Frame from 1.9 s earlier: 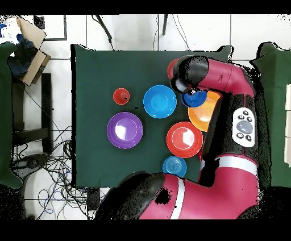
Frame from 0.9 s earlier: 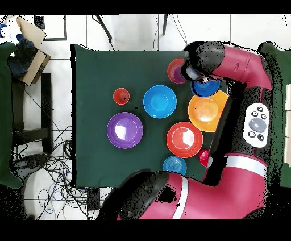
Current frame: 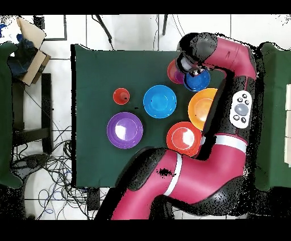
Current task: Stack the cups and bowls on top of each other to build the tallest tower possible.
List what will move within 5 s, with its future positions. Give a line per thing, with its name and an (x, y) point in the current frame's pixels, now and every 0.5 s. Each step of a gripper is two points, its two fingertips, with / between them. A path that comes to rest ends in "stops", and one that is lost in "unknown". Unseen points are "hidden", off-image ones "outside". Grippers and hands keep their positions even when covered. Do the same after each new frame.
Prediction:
dark blue bowl: (197, 79) (193, 80) (192, 81) (192, 80) (194, 77) (194, 75) (192, 71) (188, 67) (181, 66) (177, 64) (176, 61)
small red bowl: (180, 71) (179, 70) (179, 70) (179, 70) (179, 70) (179, 69) (177, 67) (173, 63) (168, 62) (166, 61) (165, 59)
purple cup: (181, 75) (178, 69) (177, 69) (177, 69) (178, 68) (177, 67) (175, 65) (171, 62) (167, 60) (166, 59) (165, 57)
gripper: (190, 68)/(190, 68) (188, 68)/(188, 68) (187, 69)/(187, 69) (187, 68)/(187, 68) (188, 64)/(188, 64) (188, 63)/(188, 63) (185, 58)/(185, 58) (182, 54)/(182, 54) (175, 53)/(175, 53) (171, 52)/(171, 52) (170, 48)/(170, 48)

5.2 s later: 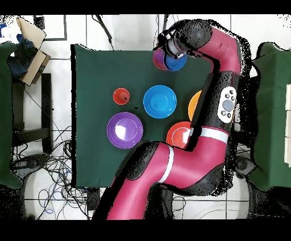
dark blue bowl: (176, 60) (174, 58) (170, 57) (168, 61) (166, 65) (165, 63) (168, 60) (172, 56) (170, 53) (164, 50) (155, 45)
small red bowl: (165, 58) (164, 57) (162, 57) (161, 59) (160, 60) (160, 60) (160, 58) (161, 56) (160, 55) (155, 50) (150, 43)
purple cup: (165, 57) (164, 56) (163, 55) (161, 57) (160, 59) (160, 58) (161, 56) (160, 54) (159, 53) (155, 48) hidden
gripper: (170, 46)/(170, 46) (168, 43)/(168, 43) (165, 42)/(165, 42) (162, 48)/(162, 48) (160, 52)/(160, 52) (159, 49)/(159, 49) (162, 45)/(162, 45) (166, 41)/(166, 41) (164, 38)/(164, 38) (155, 35)/(155, 35) (147, 29)/(147, 29)

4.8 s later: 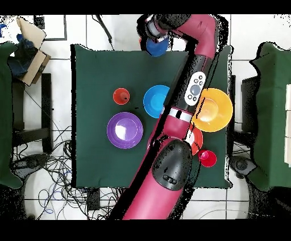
dark blue bowl: (157, 46) (151, 44) (148, 43) (146, 45) (145, 47) (144, 49) (144, 57) (145, 66) (145, 73) (145, 82) (141, 92)
gripper: (149, 32)/(149, 32) (144, 27)/(144, 27) (141, 27)/(141, 27) (140, 29)/(140, 29) (138, 31)/(138, 31) (137, 33)/(137, 33) (136, 41)/(136, 41) (136, 53)/(136, 53) (137, 60)/(137, 60) (138, 70)/(138, 70) (134, 82)/(134, 82)

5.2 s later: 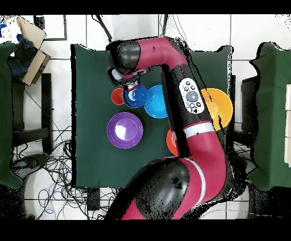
dark blue bowl: (136, 97) (129, 99) (134, 100) (141, 102) (144, 103) (143, 94) (141, 85) (137, 79) (133, 80) (129, 81) (127, 82)
gripper: (127, 86)/(127, 86) (121, 88)/(121, 88) (127, 90)/(127, 90) (137, 91)/(137, 91) (139, 91)/(139, 91) (138, 83)/(138, 83) (137, 69)/(137, 69) (133, 64)/(133, 64) (127, 68)/(127, 68) (125, 69)/(125, 69) (122, 69)/(122, 69)

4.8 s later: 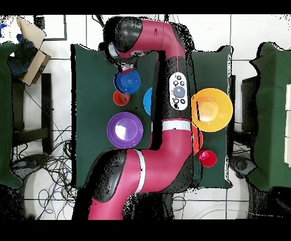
dark blue bowl: (128, 81) (126, 83) (124, 87) (125, 93) (126, 99) (122, 98) stops
gripper: (124, 68)/(124, 68) (121, 70)/(121, 70) (118, 74)/(118, 74) (120, 81)/(120, 81) (122, 87)/(122, 87) (117, 86)/(117, 86) (115, 86)/(115, 86) (119, 85)/(121, 88) (122, 86)/(125, 93) (121, 83)/(123, 91) (123, 73)/(126, 82)

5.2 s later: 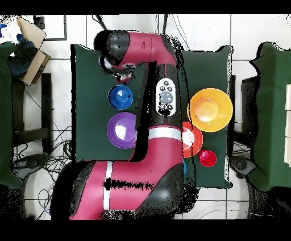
gripper: (124, 72)/(127, 81) (133, 74)/(136, 83) (165, 71)/(166, 81) (186, 83)/(186, 92) (187, 93)/(188, 102) (183, 95)/(185, 103) (180, 93)/(182, 102) (170, 83)/(173, 92) (177, 81)/(179, 90) (182, 84)/(184, 92) (181, 82)/(183, 90)

